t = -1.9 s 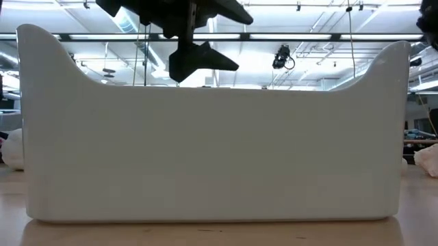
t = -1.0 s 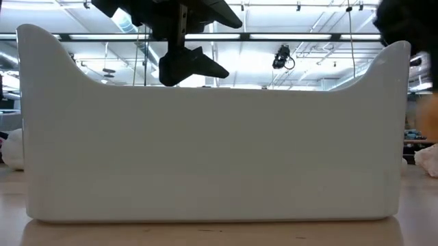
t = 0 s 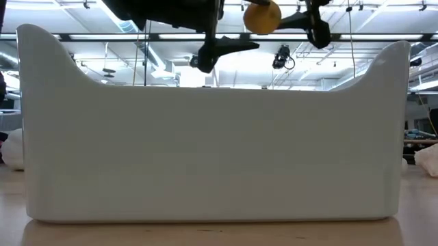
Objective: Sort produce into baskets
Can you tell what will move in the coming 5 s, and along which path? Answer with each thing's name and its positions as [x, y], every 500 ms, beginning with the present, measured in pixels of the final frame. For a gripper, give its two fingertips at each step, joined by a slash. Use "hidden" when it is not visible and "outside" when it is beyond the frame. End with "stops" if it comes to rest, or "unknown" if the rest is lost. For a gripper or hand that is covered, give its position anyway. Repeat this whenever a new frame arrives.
orange: [262, 16] [258, 26] [254, 36] hidden hidden hidden hidden hidden hidden hidden hidden
robot's left gripper: [258, 46]/[269, 6] [260, 38]/[268, 0] [255, 49]/[262, 20] [205, 102]/[217, 87] [165, 121]/[179, 114] [147, 127]/[162, 124] [142, 128]/[163, 124] [184, 74]/[194, 61] [188, 43]/[196, 23] [177, 12]/outside outside
robot's right gripper: [256, 3]/[265, 29] [254, 4]/[262, 29] [255, 10]/[266, 34] [256, 27]/[269, 48] [260, 46]/[274, 64] [260, 52]/[273, 68] [259, 51]/[271, 69] [267, 56]/[278, 79] [277, 28]/[286, 57] [352, 68]/[370, 94] outside

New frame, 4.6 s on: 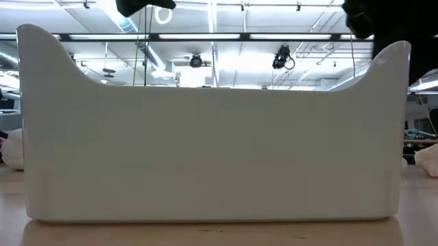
yellow lemon: hidden hidden hidden hidden hidden hidden [384, 33] [341, 21] [298, 9] [264, 0] hidden
robot's left gripper: [174, 7]/outside outside [217, 11]/outside [217, 13]/outside [217, 13]/outside [218, 14]/outside [231, 17]/outside [245, 11]/outside [252, 1]/outside outside outside
robot's right gripper: [374, 77]/[392, 96] outside outside outside outside outside [335, 25]/[355, 52] [297, 10]/[307, 32] outside/[277, 5] outside outside

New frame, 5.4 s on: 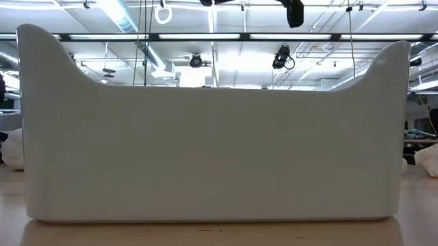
robot's left gripper: outside [240, 4]/outside [184, 74]/[197, 72] [158, 116]/[175, 111] [162, 121]/[184, 112] [200, 77]/[215, 60] [205, 76]/[218, 55] stops
robot's right gripper: outside outside/[251, 5] [262, 19]/[272, 39] [270, 56]/[283, 73] [283, 74]/[294, 87] [320, 103]/[328, 117] [351, 115]/[348, 120] [364, 141]/[358, 147] [363, 154]/[363, 159] [355, 141]/[356, 144] [399, 130]/[382, 135]

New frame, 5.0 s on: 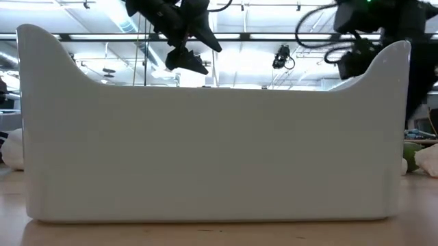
robot's left gripper: [207, 73]/[219, 51] [202, 77]/[216, 57] [201, 78]/[215, 59] [202, 77]/[217, 59] [201, 78]/[217, 60] [204, 74]/[222, 56] [201, 76]/[218, 60] [193, 82]/[211, 69] [194, 80]/[212, 68] [179, 77]/[198, 61] [126, 76]/[143, 61]
robot's right gripper: [399, 130]/[382, 135] [408, 151]/[388, 152] [375, 152]/[376, 156] [285, 96]/[292, 110] [275, 93]/[282, 105] [271, 87]/[279, 98] [269, 108]/[277, 117] [281, 120]/[291, 124] [281, 122]/[294, 127] [272, 103]/[286, 113] [258, 60]/[268, 78]

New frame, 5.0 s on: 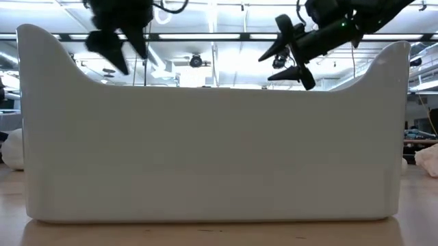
robot's left gripper: [126, 76]/[143, 61] [82, 93]/[91, 76] [110, 82]/[115, 36] [82, 101]/[86, 72] [51, 114]/[52, 111] [54, 135]/[22, 138] [54, 146]/[32, 148] [91, 131]/[84, 132] [168, 73]/[162, 68] [170, 76]/[165, 71] [174, 75]/[169, 70]
robot's right gripper: [258, 60]/[268, 78] [258, 53]/[271, 75] [292, 79]/[312, 99] [278, 59]/[292, 83] [274, 68]/[290, 88] [271, 74]/[287, 92] [270, 72]/[286, 91] [242, 44]/[253, 69] [192, 35]/[197, 66] [178, 55]/[191, 84] [178, 56]/[190, 85]

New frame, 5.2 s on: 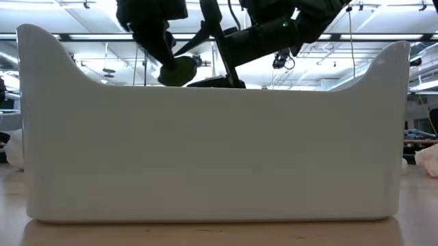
green lime: [178, 71] [182, 69] [187, 78] [238, 77] [292, 91] hidden hidden hidden hidden hidden hidden
robot's left gripper: [177, 73]/[174, 69] [180, 71]/[179, 63] [163, 52]/[164, 40] [142, 64]/[146, 49] [148, 92]/[156, 79] [161, 113]/[173, 100] [196, 122]/[202, 109] [203, 145]/[199, 137] [210, 158]/[210, 155] [220, 148]/[230, 129] [240, 125]/[236, 122]
robot's right gripper: [177, 54]/[188, 84] [179, 60]/[187, 80] [183, 68]/[192, 87] [227, 71]/[240, 84] [282, 92]/[296, 96] [292, 115]/[307, 115] [284, 105]/[303, 110] [277, 94]/[296, 102] [275, 92]/[295, 100] [277, 92]/[297, 100] [280, 92]/[301, 100]

